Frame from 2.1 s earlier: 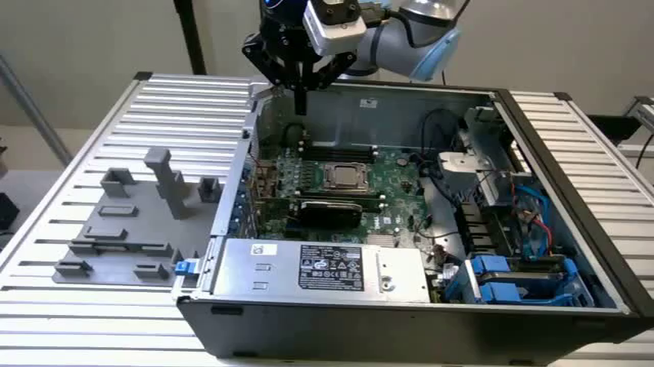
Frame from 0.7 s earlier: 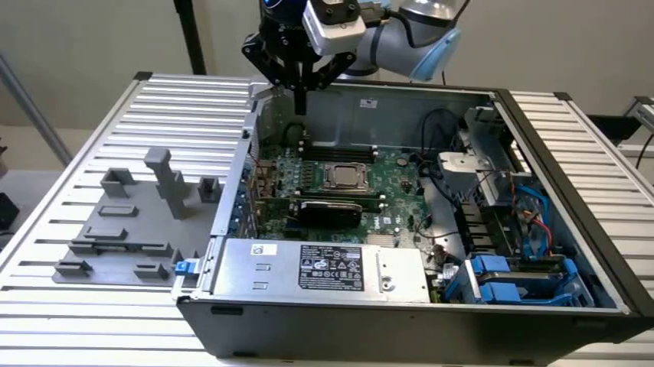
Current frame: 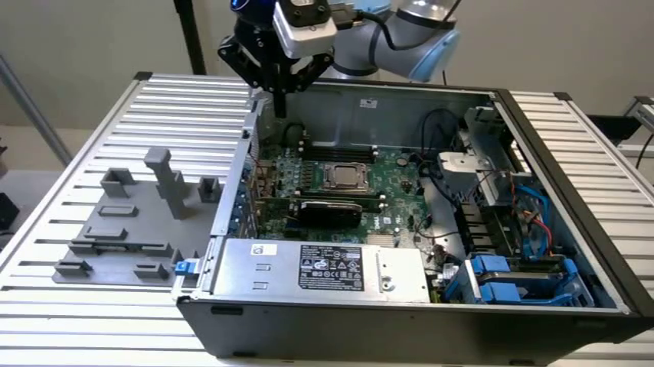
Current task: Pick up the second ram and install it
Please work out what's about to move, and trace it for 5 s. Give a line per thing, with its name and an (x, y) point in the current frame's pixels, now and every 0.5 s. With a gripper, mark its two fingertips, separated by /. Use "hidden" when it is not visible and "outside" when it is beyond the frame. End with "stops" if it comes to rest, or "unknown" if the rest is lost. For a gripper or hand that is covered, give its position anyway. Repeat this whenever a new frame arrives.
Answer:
gripper: (284, 113)/(283, 113) (266, 116)/(265, 116) (247, 119)/(247, 119) (229, 122)/(228, 122) (210, 125)/(210, 125) (192, 129)/(192, 129) (174, 133)/(173, 133) (156, 138)/(156, 138) (139, 143)/(138, 143) (121, 148)/(121, 148) (105, 154)/(105, 154)

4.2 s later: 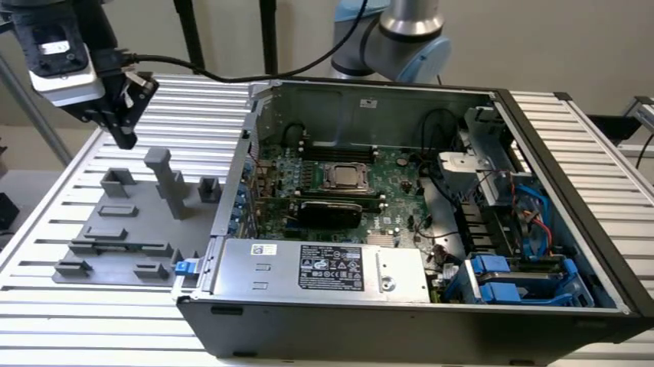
gripper: (132, 145)/(131, 145) (114, 150)/(114, 150) (101, 157)/(101, 157) (94, 167)/(93, 167) (91, 171)/(91, 171) stops

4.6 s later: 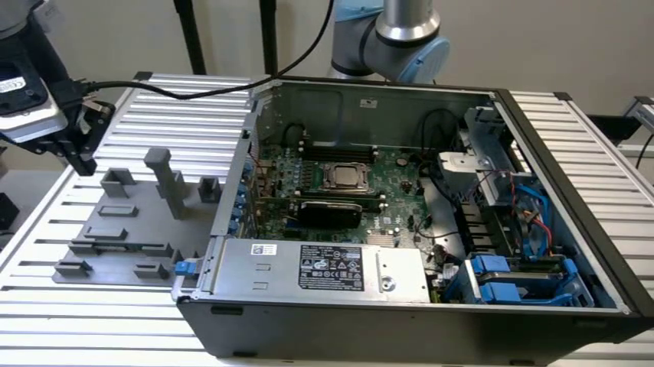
gripper: (90, 171)/(89, 171) (90, 172)/(89, 172) (90, 173)/(89, 173) (90, 174)/(89, 174) (90, 175)/(90, 175) (90, 177)/(90, 177) (91, 178)/(90, 179) (91, 180)/(90, 180) (91, 182)/(91, 182) stops

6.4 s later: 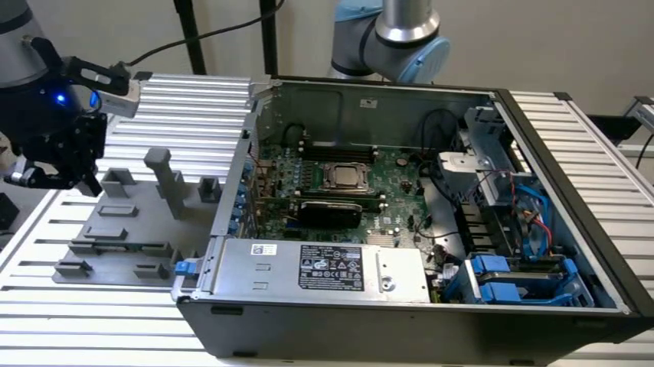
gripper: (93, 193)/(93, 193) (94, 195)/(94, 195) (95, 197)/(94, 198) (96, 200)/(96, 201) (99, 204)/(99, 204) (101, 208)/(101, 209) (103, 212)/(103, 213) (107, 215)/(104, 220) (112, 214)/(104, 230) (113, 220)/(106, 236) (115, 226)/(107, 242)

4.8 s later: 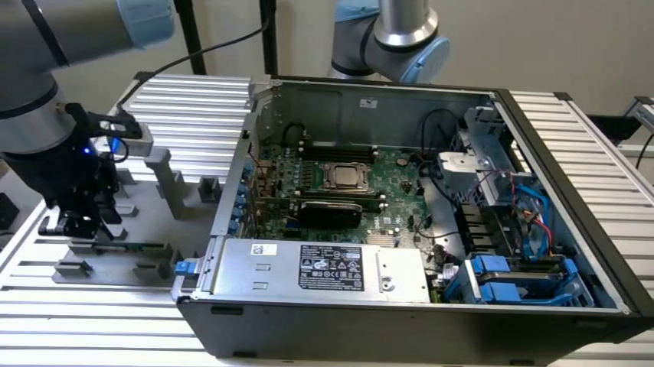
gripper: (114, 224)/(106, 240) (116, 229)/(108, 245) (118, 232)/(111, 248) (121, 236)/(114, 252) (123, 238)/(117, 254) (125, 239)/(118, 254) (126, 239)/(120, 255) (127, 239)/(120, 254) (126, 241)/(121, 252) stops

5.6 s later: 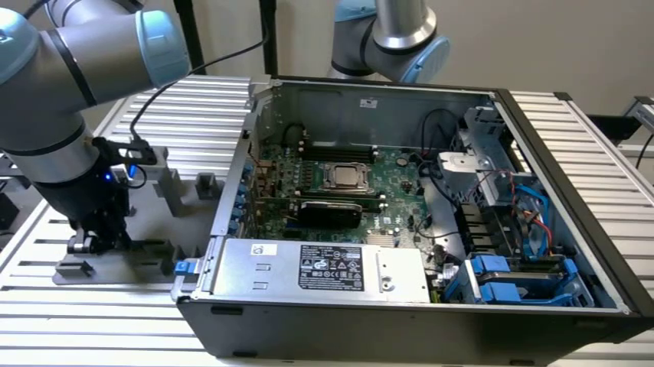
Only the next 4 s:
RAM stick: (120, 246) (120, 246) (120, 247) (120, 247) (119, 246) (118, 244) (116, 240) (114, 234) (109, 226)
gripper: (124, 246)/(123, 248) (124, 246)/(123, 248) (124, 246)/(123, 248) (124, 246)/(123, 248) (124, 246)/(123, 248) (123, 244)/(122, 246) (121, 241)/(120, 243) (117, 235)/(116, 237) (111, 226)/(109, 228)

